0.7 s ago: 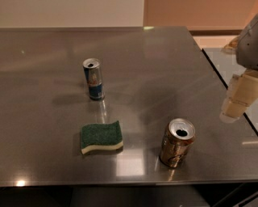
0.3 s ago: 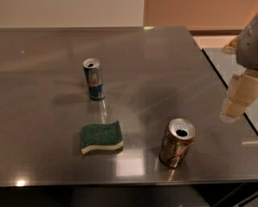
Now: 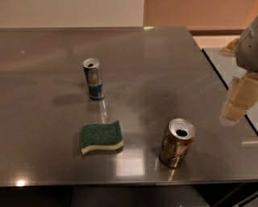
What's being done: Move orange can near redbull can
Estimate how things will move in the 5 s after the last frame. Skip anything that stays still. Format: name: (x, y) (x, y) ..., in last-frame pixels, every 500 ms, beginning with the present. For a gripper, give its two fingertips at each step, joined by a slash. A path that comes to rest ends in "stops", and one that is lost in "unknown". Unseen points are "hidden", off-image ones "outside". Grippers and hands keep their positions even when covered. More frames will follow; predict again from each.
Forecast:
orange soda can: (177, 143) (177, 143) (177, 143) (177, 143) (177, 143) (175, 138) (171, 127) (155, 101) (135, 86) (120, 80) (117, 82)
robot gripper: (219, 53)/(224, 123) (203, 67)/(216, 138) (187, 81)/(205, 154) (173, 94)/(195, 168) (166, 109)/(184, 163) (162, 117)/(172, 149) (159, 107)/(166, 134) (143, 82)/(148, 107) (125, 67)/(126, 90) (110, 61)/(111, 82) (107, 64)/(107, 84)

